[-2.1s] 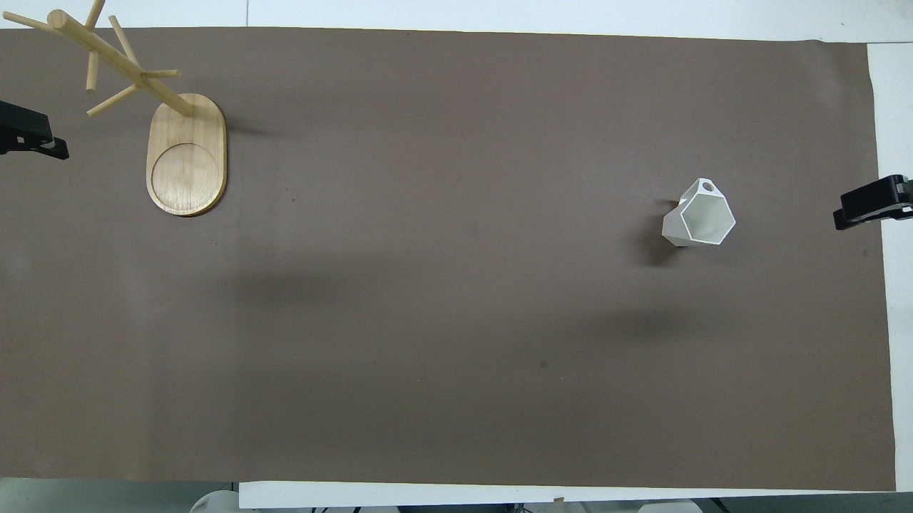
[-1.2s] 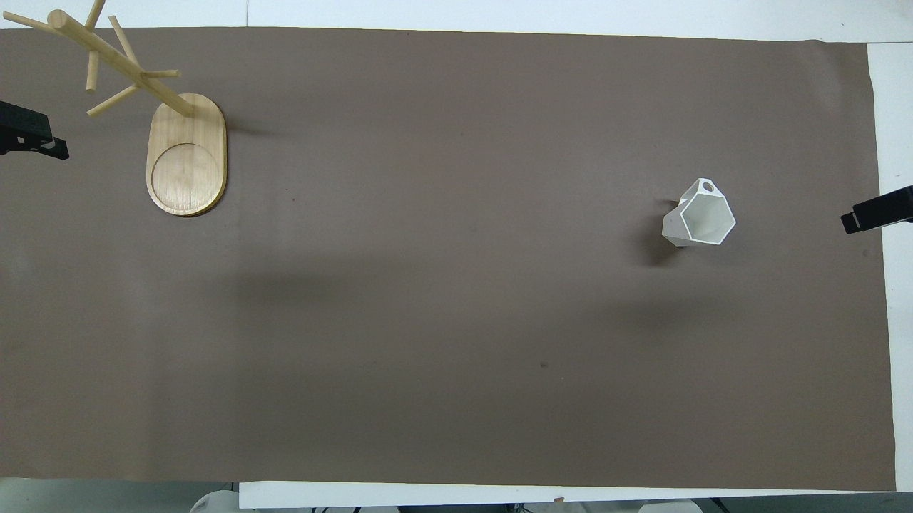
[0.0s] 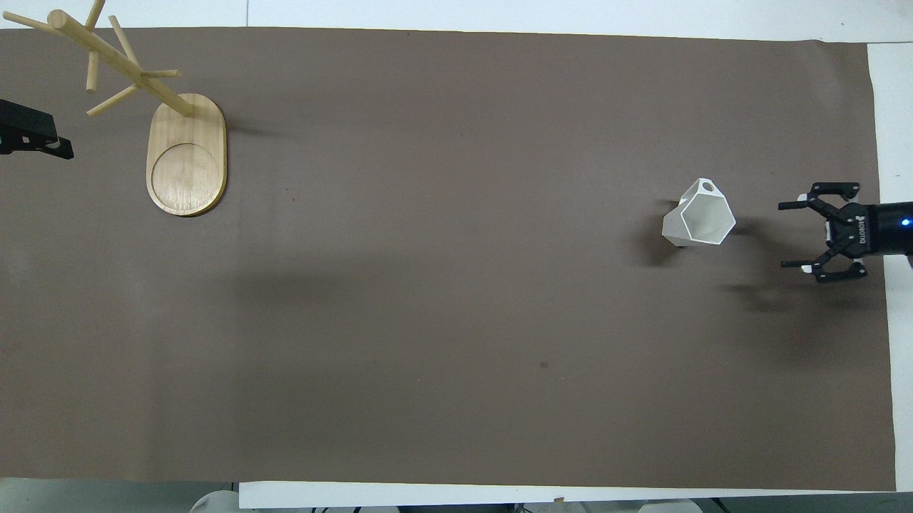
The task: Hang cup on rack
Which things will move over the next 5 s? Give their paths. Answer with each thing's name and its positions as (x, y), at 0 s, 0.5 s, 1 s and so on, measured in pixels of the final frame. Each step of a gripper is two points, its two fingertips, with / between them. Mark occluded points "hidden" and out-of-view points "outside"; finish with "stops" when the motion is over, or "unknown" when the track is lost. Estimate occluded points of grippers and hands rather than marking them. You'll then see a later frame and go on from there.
white faceted cup: (699, 217) (698, 217) (698, 217) (696, 219) (692, 225) (681, 230) (622, 206) (493, 186) (433, 185) (418, 186) (417, 186)
robot's left gripper: (59, 149)/outside (47, 171)/outside (56, 180)/outside (61, 184)/outside (80, 187)/(0, 183) (96, 193)/(17, 188) (163, 171)/(88, 181) (331, 144)/(270, 169) (401, 173)/(344, 198) (399, 187)/(362, 203) (384, 193)/(383, 193)
robot's right gripper: (777, 207)/(780, 261) (707, 212)/(708, 263) (703, 209)/(702, 259) (694, 205)/(692, 255) (676, 211)/(676, 262) (655, 218)/(657, 263) (615, 208)/(619, 249) (449, 173)/(445, 217) (418, 176)/(410, 219) (409, 176)/(399, 219) (412, 175)/(400, 217)

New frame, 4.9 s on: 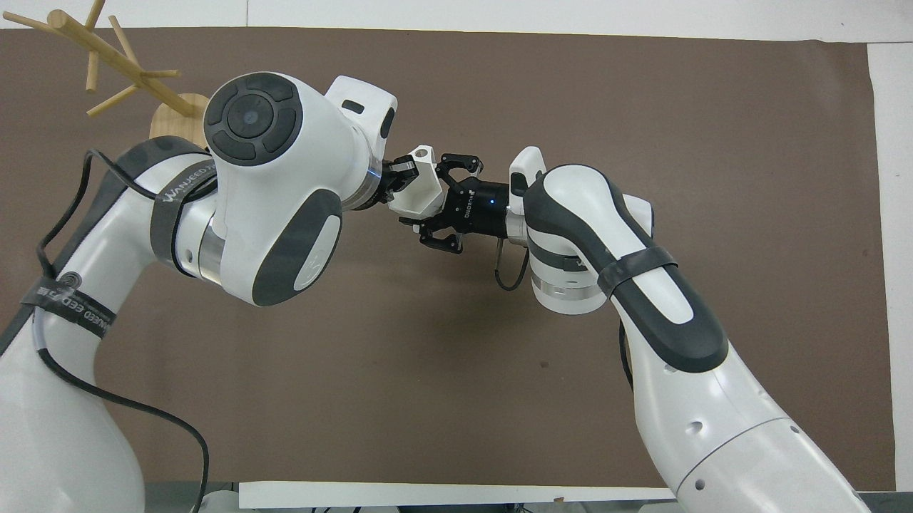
white faceted cup: (417, 187) (418, 185) (421, 178) (414, 172) (373, 128) (294, 85) (230, 93) (195, 98) (177, 99) (181, 95) (178, 102)
robot's left gripper: (384, 193)/(383, 193) (386, 192)/(385, 193) (388, 186)/(387, 187) (387, 185)/(385, 186) (350, 140)/(348, 140) (246, 99)/(245, 100) (197, 121)/(197, 122) (166, 126)/(165, 127) (145, 129)/(143, 132) (186, 171)/(151, 200) (103, 216)/(34, 229)
robot's right gripper: (411, 175)/(400, 217) (414, 173)/(402, 217) (435, 154)/(421, 209) (591, 146)/(589, 203) (729, 144)/(728, 204) (909, 178)/(868, 231) outside/(889, 226) outside/(878, 238) outside/(863, 247) outside/(852, 250) outside/(852, 250)

